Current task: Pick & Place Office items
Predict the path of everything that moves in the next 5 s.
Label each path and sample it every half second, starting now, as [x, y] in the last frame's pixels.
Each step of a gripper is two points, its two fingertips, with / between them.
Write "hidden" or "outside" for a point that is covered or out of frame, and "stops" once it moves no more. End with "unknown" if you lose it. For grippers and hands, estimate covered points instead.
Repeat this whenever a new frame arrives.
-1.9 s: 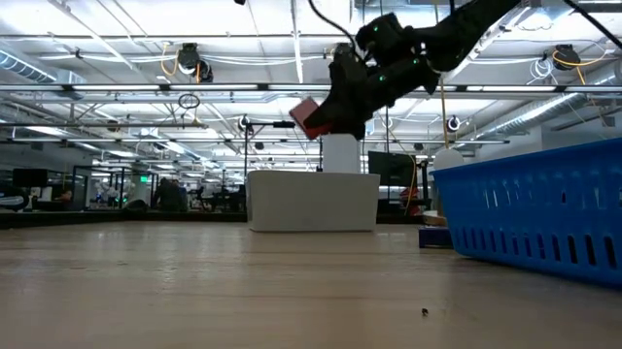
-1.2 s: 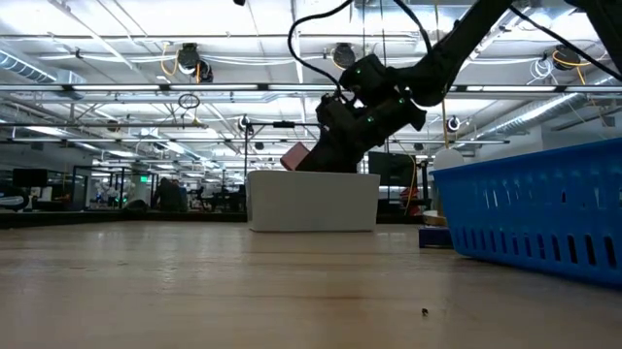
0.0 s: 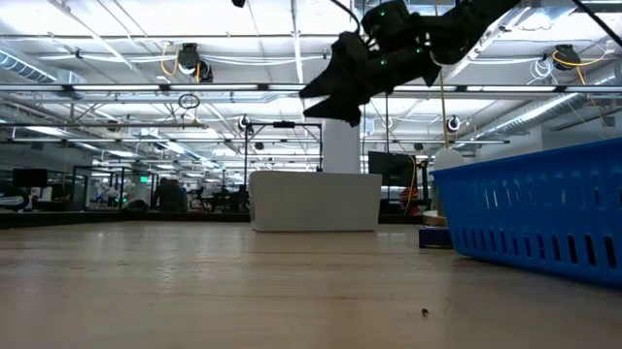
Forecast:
robot's right gripper: [312, 90]/[316, 106] [328, 56]/[330, 76] [342, 52]/[344, 72] [375, 36]/[369, 59] [411, 31]/[398, 52] [417, 52]/[411, 59] [448, 108]/[448, 108] [477, 146]/[477, 146] [463, 158]/[463, 158] [446, 149]/[446, 149] [449, 177]/[449, 177]

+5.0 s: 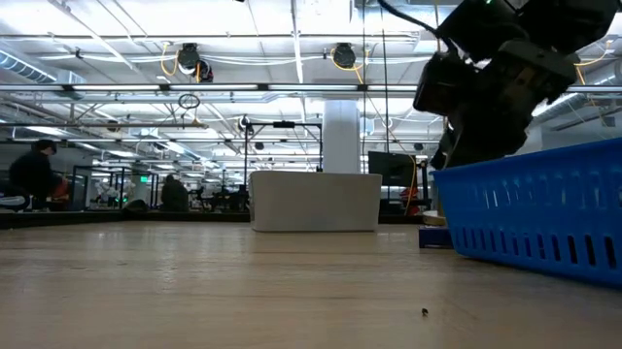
blue plastic basket: [544, 210] [558, 211] [568, 211] stops
robot's left gripper: outside outside outside outside outside outside [158, 4]/outside [158, 41]/[138, 16] stops
robot's right gripper: [447, 174]/[447, 174] [488, 180]/[488, 180] [482, 166]/[482, 166] [454, 130]/[454, 130] [451, 133]/[451, 133] [435, 95]/[435, 95] [407, 94]/[407, 94] [404, 96]/[404, 96] [413, 93]/[413, 93] [435, 101]/[435, 101] [463, 104]/[463, 104]

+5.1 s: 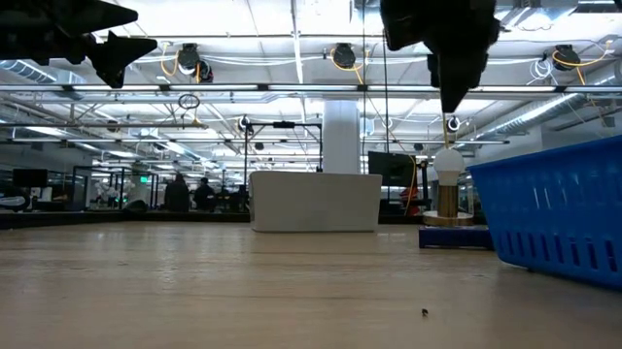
dark blue box: [458, 238] [458, 238] [458, 238] [458, 238] [458, 238] [458, 238] [463, 234] [470, 229] [465, 225] [448, 179] [475, 85]
robot's right gripper: [457, 101]/[457, 101] [420, 106]/[420, 106] [444, 115]/[443, 121] [484, 146]/[464, 155] [457, 193]/[451, 197] [448, 192]/[448, 197] [472, 215]/[469, 216] [479, 220]/[474, 220] [475, 220]/[474, 220] [449, 182]/[449, 184] [443, 71]/[441, 75]

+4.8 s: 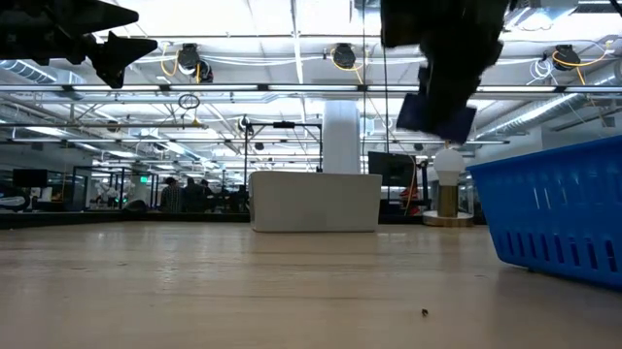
dark blue box: [435, 118] [535, 35] [587, 49] [584, 123] [566, 147] hidden hidden hidden hidden hidden hidden
robot's right gripper: [437, 118]/[436, 121] outside/[497, 9] outside/[613, 48] [614, 134]/[602, 141] [595, 147]/[575, 160] [579, 121]/[544, 148] [454, 58]/[435, 80] [402, 49]/[396, 61] [453, 59]/[444, 72] [483, 67]/[472, 80] [495, 65]/[483, 78]

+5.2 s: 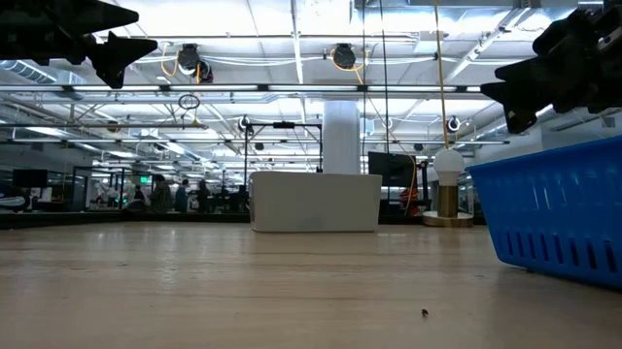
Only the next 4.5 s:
robot's left gripper: [158, 44]/[140, 17] [158, 44]/[140, 17] [158, 44]/[139, 17] [158, 35]/[138, 7] [154, 20]/outside [158, 32]/[136, 5] stops

